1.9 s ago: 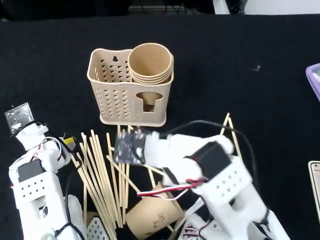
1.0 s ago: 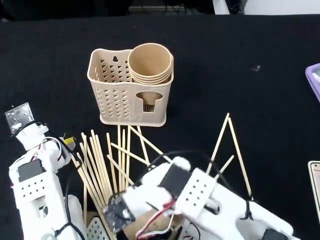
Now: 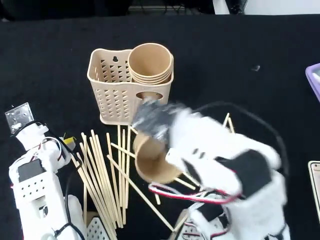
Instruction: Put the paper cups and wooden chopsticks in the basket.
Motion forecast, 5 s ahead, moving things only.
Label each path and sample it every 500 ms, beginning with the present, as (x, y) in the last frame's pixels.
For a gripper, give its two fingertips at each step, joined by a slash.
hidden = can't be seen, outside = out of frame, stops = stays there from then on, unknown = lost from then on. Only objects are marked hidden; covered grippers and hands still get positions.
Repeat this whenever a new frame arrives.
brown paper cup: (157, 157) (173, 68) (159, 37) (154, 41) (154, 45) (150, 63) (150, 66) stops
wooden chopstick: (242, 163) hidden (242, 163) (242, 163) (242, 163) (242, 163) (242, 163) (242, 163) (242, 163) (249, 161) (229, 163)
right gripper: (161, 145)/(163, 141) (188, 61)/(193, 56) (175, 31)/(181, 29) (170, 37)/(175, 35) (169, 41)/(175, 38) (175, 29)/(191, 27) (249, 60)/(265, 61) (240, 119)/(258, 121) (235, 143)/(248, 140) (239, 140)/(243, 139) (220, 146)/(225, 145)

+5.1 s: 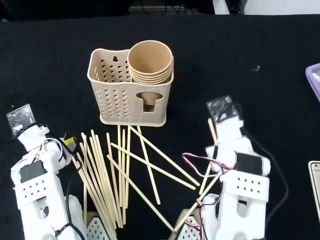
wooden chopstick: (214, 154) (214, 154) (212, 154) (207, 157) (203, 156) (201, 156) (201, 156) (203, 155) (209, 153) (210, 155) (209, 156)
wooden chopstick: (225, 163) (217, 148) (214, 151) (212, 157) (207, 155) (204, 153) (204, 153) (206, 152) (211, 151) (211, 153) (210, 154)
wooden chopstick: (204, 194) (204, 194) (204, 194) (204, 194) (204, 194) (204, 194) (204, 194) (213, 200) (232, 212) stops
left gripper: (65, 149)/(72, 144) (71, 149)/(78, 145) stops
right gripper: (217, 148)/(221, 146) (217, 130)/(223, 130) (215, 132)/(227, 132) (209, 137)/(224, 138) (203, 138)/(215, 138) (201, 136)/(209, 136) (200, 137)/(208, 137) (201, 137)/(208, 136) (203, 138)/(210, 136) (202, 141)/(208, 138) (201, 142)/(207, 140)

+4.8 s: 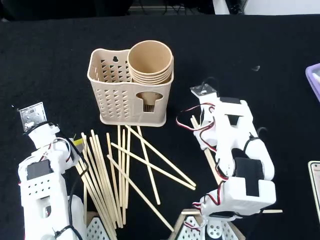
wooden chopstick: (209, 156) (209, 156) (208, 157) (226, 141) (246, 96) (186, 37) (96, 32) (102, 48) (104, 67) (104, 71) (104, 71)
wooden chopstick: (210, 154) (210, 154) (210, 155) (228, 139) (249, 93) (190, 34) (99, 29) (104, 45) (109, 66) (110, 71) (110, 71)
right gripper: (201, 142)/(207, 140) (201, 143)/(207, 140) (199, 143)/(206, 140) (216, 124)/(223, 121) (242, 84)/(250, 83) (189, 17)/(202, 13) (91, 7)/(103, 2) (97, 42)/(108, 35) (140, 82)/(155, 77) (215, 148)/(225, 138) (236, 204)/(242, 191)

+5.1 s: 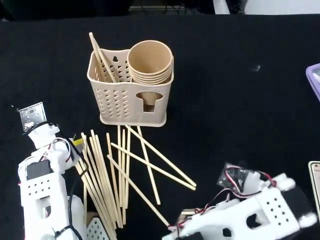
wooden chopstick: (232, 212) (232, 212) (233, 198) (216, 172) (200, 114) (178, 68) (121, 47) (100, 47) (101, 49) (111, 58) (126, 75)
wooden chopstick: (153, 166) (153, 166) (152, 168) (138, 181) stops
right gripper: (237, 214)/(243, 201) (241, 216)/(245, 206) (239, 204)/(242, 200) (227, 178)/(229, 174) (205, 123)/(208, 118) (177, 84)/(184, 81) (120, 59)/(126, 56) (98, 57)/(105, 54) (97, 60)/(108, 54) (99, 57)/(115, 47) (99, 41)/(118, 31)

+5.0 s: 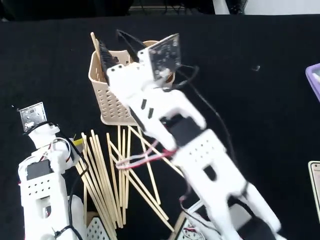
wooden chopstick: (163, 157) (163, 157) (163, 157) hidden hidden hidden (159, 161) (160, 163) (160, 166) (158, 168) (159, 163)
wooden chopstick: (149, 164) (149, 164) (149, 164) (148, 164) (147, 164) (147, 164) (150, 161) (152, 164) (154, 169) (155, 172) (158, 165)
right gripper: (99, 41)/(118, 31) (139, 128)/(156, 119) (151, 165)/(167, 154) (148, 175)/(165, 163) (145, 180)/(163, 168) (148, 176)/(163, 164) (151, 169)/(161, 161) (152, 169)/(161, 162) (152, 172)/(162, 164) (152, 172)/(159, 166) (155, 165)/(160, 160)

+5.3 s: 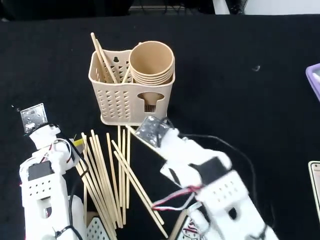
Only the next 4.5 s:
wooden chopstick: (163, 155) (141, 107) (120, 59) (108, 37) (110, 55) (111, 73) stops
wooden chopstick: (162, 156) (140, 108) (118, 60) (105, 39) (106, 58) (106, 77) stops
wooden chopstick: (138, 182) (138, 182) (138, 182) (138, 182) (138, 182) (138, 182) (138, 182) (139, 182) (141, 180) (120, 147)
wooden chopstick: (141, 194) (141, 194) (141, 194) (141, 194) (141, 194) (141, 194) (141, 194) (143, 194) (146, 189) (124, 157)
right gripper: (160, 158)/(165, 154) (137, 108)/(144, 104) (115, 59)/(123, 55) (104, 45)/(114, 41) (112, 84)/(124, 78) (120, 123)/(134, 115) (122, 158)/(135, 149) (125, 178)/(135, 169) (125, 171)/(131, 166) (106, 140)/(113, 134)

